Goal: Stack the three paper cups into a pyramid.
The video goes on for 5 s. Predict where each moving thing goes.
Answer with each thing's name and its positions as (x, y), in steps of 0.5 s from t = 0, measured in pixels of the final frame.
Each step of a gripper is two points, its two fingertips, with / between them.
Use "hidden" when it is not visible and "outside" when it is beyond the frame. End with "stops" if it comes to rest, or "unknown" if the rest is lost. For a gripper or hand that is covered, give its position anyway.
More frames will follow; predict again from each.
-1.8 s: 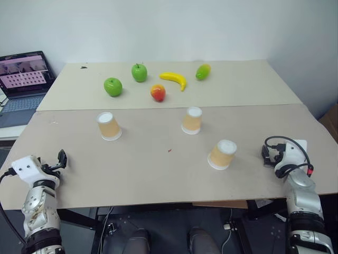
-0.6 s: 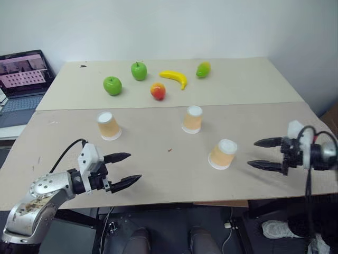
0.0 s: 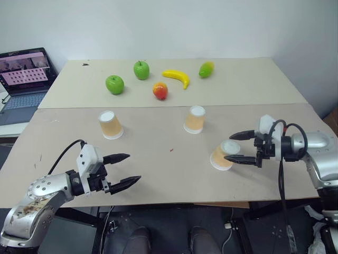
tan paper cup: (225, 156) (219, 148) (169, 136) (152, 139) stops
tan paper cup: (195, 120) (193, 119) (193, 119) (193, 119) (193, 119) (192, 119) (190, 119) (186, 119) (187, 120) (189, 121) (186, 119)
tan paper cup: (111, 125) (109, 125) (109, 125) (108, 125) (108, 124) (107, 125) (106, 125) (105, 126) (105, 126) stops
right gripper: (223, 157)/(229, 138) (217, 148)/(223, 131) (165, 138)/(168, 119) (146, 140)/(148, 122) (156, 121)/(162, 104) (192, 116)/(206, 104) (198, 114)/(213, 105) (189, 112)/(205, 104) (199, 111)/(217, 103) (200, 124)/(217, 117) (187, 124)/(202, 115)

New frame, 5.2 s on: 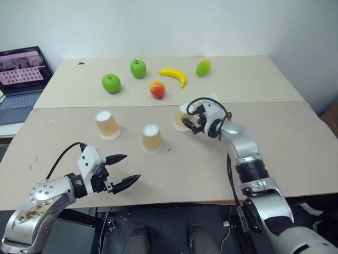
tan paper cup: (151, 139) (150, 139) (149, 139) (148, 139) (146, 138) stops
tan paper cup: (184, 117) (183, 117) (181, 128) (178, 141) (171, 138) (167, 137) stops
left gripper: (141, 175)/(127, 156) (140, 173)/(126, 155) (141, 174)/(127, 155) (142, 174)/(127, 155) (141, 173)/(127, 154) (140, 172)/(124, 153) (138, 169)/(121, 152) (105, 134)/(80, 129) (108, 119)/(87, 115) (119, 121)/(97, 115) (119, 119)/(101, 115)
right gripper: (182, 119)/(196, 107) (173, 111)/(187, 102) (172, 123)/(184, 112) (171, 139)/(181, 125) (163, 135)/(172, 121) (158, 133)/(168, 118) (156, 129)/(166, 111) (169, 124)/(180, 105) (181, 130)/(191, 111) (184, 135)/(194, 117) (183, 137)/(193, 119)

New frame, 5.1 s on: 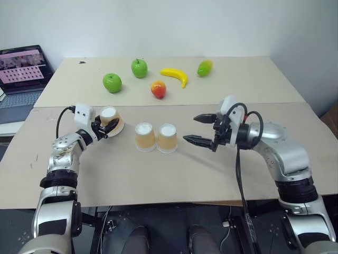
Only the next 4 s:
tan paper cup: (111, 122) (123, 104) (129, 84) (147, 100) (157, 112) (156, 115) stops
left gripper: (119, 119)/(101, 115) (130, 104)/(114, 100) (136, 86)/(123, 75) (153, 103)/(143, 91) (163, 115)/(155, 100) (162, 117)/(154, 99) (158, 112)/(152, 95) (151, 105)/(147, 90) (148, 103)/(144, 88)
right gripper: (183, 137)/(193, 119) (180, 139)/(191, 122) (178, 142)/(190, 127) (182, 141)/(195, 128) (185, 141)/(199, 128) (186, 141)/(200, 128) (186, 140)/(200, 128) (185, 139)/(199, 126) (184, 138)/(198, 125)

